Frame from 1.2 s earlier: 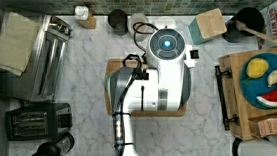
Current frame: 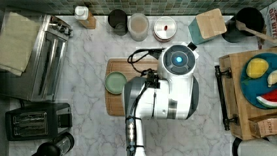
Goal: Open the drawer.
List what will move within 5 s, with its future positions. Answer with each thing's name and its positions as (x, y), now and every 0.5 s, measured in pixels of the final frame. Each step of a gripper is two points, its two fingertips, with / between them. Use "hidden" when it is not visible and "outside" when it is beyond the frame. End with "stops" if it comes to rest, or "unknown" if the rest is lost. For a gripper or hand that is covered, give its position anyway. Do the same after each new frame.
wooden drawer with black handle: (257, 94) (257, 94) (257, 94) (257, 94) (257, 94) (257, 94) (257, 94) (257, 94) (257, 94) (255, 95) (244, 96)
gripper: (179, 75)/(157, 75) (201, 77)/(180, 80) (234, 91)/(213, 91) (240, 98)/(218, 98) (227, 91)/(207, 95) (225, 93)/(206, 97) (228, 94)/(209, 96) (226, 95)/(207, 95) (225, 95)/(207, 97) (225, 97)/(206, 99) (220, 98)/(203, 102)

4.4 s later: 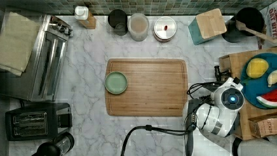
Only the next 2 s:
wooden drawer with black handle: (257, 94) (246, 96) (236, 97) (220, 99) (213, 100)
gripper: (225, 97)/(207, 98) (223, 98)/(205, 101) (204, 99)/(186, 99) (186, 100)/(168, 99) (179, 100)/(162, 99)

